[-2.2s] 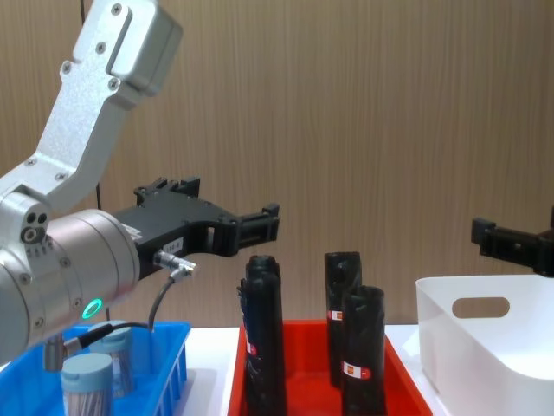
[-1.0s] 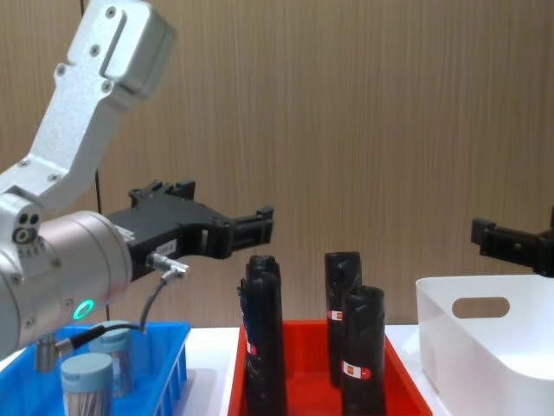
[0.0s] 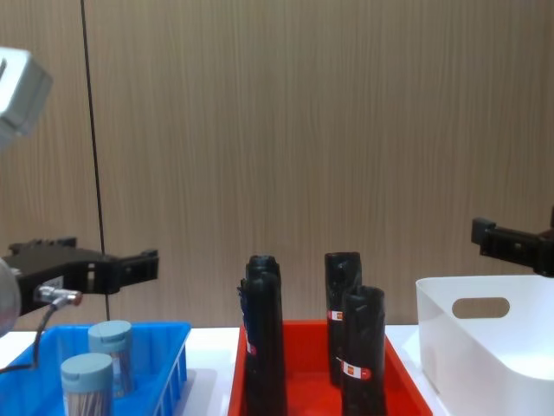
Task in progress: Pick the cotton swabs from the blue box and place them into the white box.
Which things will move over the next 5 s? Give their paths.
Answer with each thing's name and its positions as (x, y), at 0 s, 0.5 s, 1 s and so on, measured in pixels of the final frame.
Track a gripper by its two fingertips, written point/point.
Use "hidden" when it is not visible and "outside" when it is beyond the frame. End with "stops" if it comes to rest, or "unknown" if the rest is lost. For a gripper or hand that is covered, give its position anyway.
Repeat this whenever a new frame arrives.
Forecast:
clear cotton swab jar with blue lid: (87, 395) (87, 395) (87, 395) (87, 395) (87, 395) (87, 395) (87, 395) (87, 395) (87, 377) (103, 323) (136, 273)
left gripper: (71, 248)/(153, 264) (38, 290)/(119, 302) (37, 321)/(113, 330) (39, 342)/(113, 348) (56, 349)/(125, 356) (68, 352)/(135, 358) (79, 357)/(132, 363) (85, 357)/(124, 364) (86, 343)/(124, 349) (97, 290)/(137, 296) (125, 237)/(169, 248)

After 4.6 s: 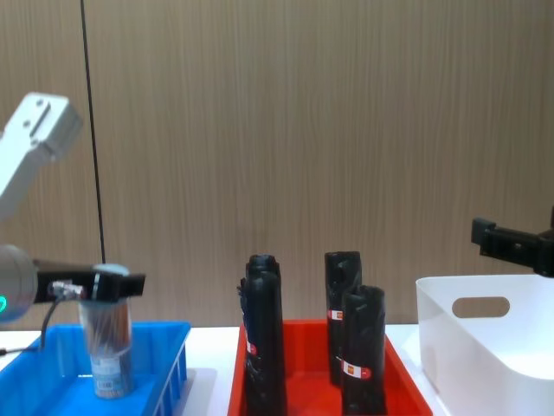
clear cotton swab jar with blue lid: (106, 310) (143, 263) (189, 248) (232, 256) (276, 263) (306, 283) (306, 268) (306, 263) (305, 258) stops
left gripper: (100, 277)/(140, 284) (132, 227)/(176, 238) (178, 209)/(217, 218) (228, 213)/(256, 218) (277, 218)/(295, 219) (313, 232)/(327, 235) (314, 219)/(329, 221) (313, 215)/(328, 217) (313, 211)/(327, 213) stops
right gripper: (477, 231)/(552, 218) (477, 231)/(552, 218) (477, 231)/(552, 218) (477, 231)/(552, 218) (477, 231)/(552, 218) (477, 231)/(552, 218) (477, 231)/(552, 218) (451, 231)/(523, 210) (426, 231)/(493, 203) (397, 239)/(453, 211) (367, 248)/(411, 223)

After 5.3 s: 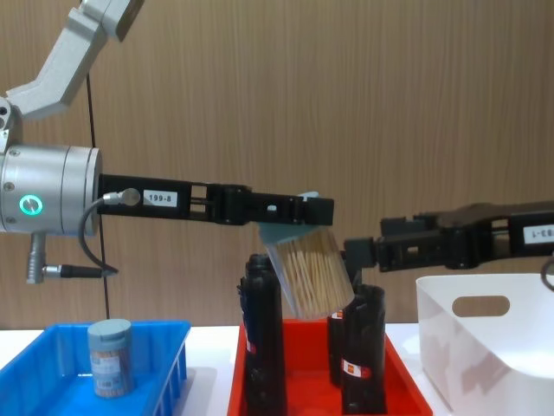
clear cotton swab jar with blue lid: (305, 257) (305, 257) (305, 257) (305, 257) (305, 257) (304, 258) (301, 257) (306, 254) (339, 250) (402, 236) (463, 236)
right gripper: (350, 254)/(385, 230) (334, 264)/(370, 241) (319, 275)/(354, 252) (306, 282)/(342, 260) (295, 285)/(338, 262) (289, 283)/(323, 263) (287, 278)/(308, 263) (292, 274)/(313, 261) (328, 269)/(350, 257) (391, 253)/(415, 243) (450, 252)/(476, 244)

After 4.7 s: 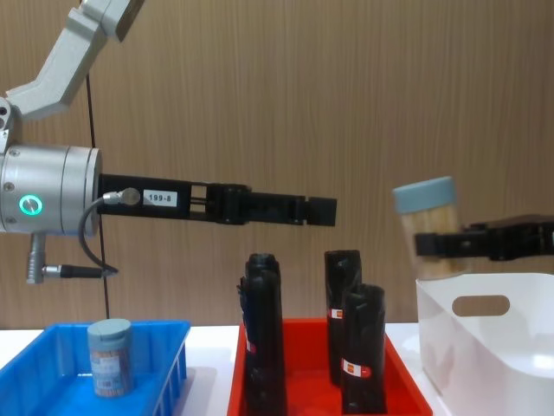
clear cotton swab jar with blue lid: (431, 228) (485, 241) (530, 263) (543, 320) (552, 366) stops
left gripper: (305, 210)/(331, 211) (305, 210)/(331, 211) (305, 210)/(331, 211) (305, 210)/(331, 211) (304, 212)/(331, 214) (293, 223)/(333, 236) (280, 231)/(331, 254) (263, 228)/(321, 254) (245, 220)/(309, 250) (221, 205)/(292, 237) (200, 192)/(277, 224)
right gripper: (419, 244)/(443, 236) (471, 257)/(498, 250) (514, 270)/(542, 264) (516, 284)/(549, 274) (516, 295)/(552, 282) (498, 293)/(547, 276) (481, 286)/(539, 266) (474, 264)/(542, 246) (475, 239)/(551, 224) (477, 232)/(552, 218) (477, 231)/(552, 218)

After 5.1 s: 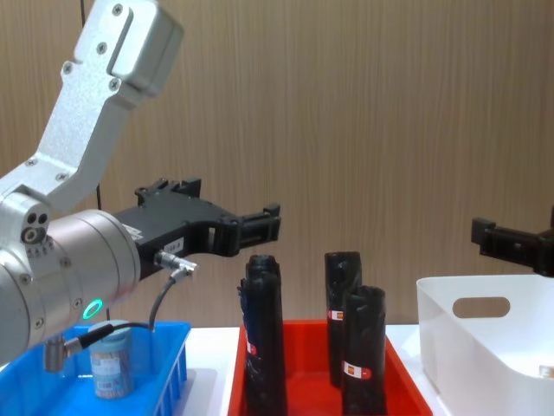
black trash bag roll: (364, 361) (364, 361) (364, 361) (364, 361) (364, 361) (364, 361) (364, 361) (364, 361) (364, 361) (361, 362) (357, 350)
right gripper: (477, 231)/(552, 218) (475, 232)/(552, 218) (454, 239)/(530, 224) (413, 257)/(485, 244) (369, 279)/(435, 264) (348, 298)/(413, 284) (348, 314)/(411, 298) (352, 325)/(407, 307) (350, 334)/(393, 316) (343, 336)/(380, 319) (337, 320)/(372, 306)

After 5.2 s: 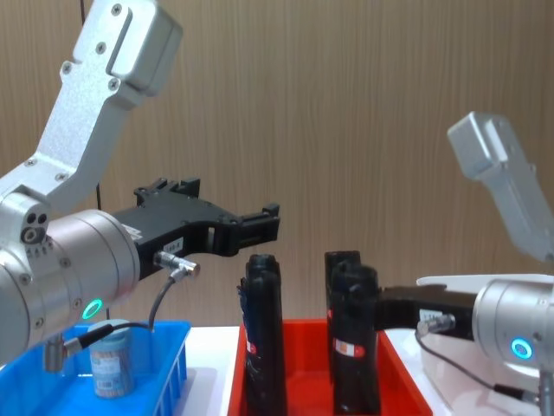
black trash bag roll: (356, 342) (372, 285) (406, 221) (450, 189) (491, 206) (514, 244) (521, 263) (523, 264) (522, 261) (510, 341) hidden
right gripper: (336, 310)/(370, 297) (359, 248)/(393, 238) (399, 181)/(431, 173) (444, 150)/(477, 143) (484, 170)/(516, 164) (504, 212)/(536, 205) (511, 231)/(543, 224) (512, 233)/(544, 225) (511, 230)/(544, 222) (495, 219)/(545, 210) (487, 218)/(551, 206)

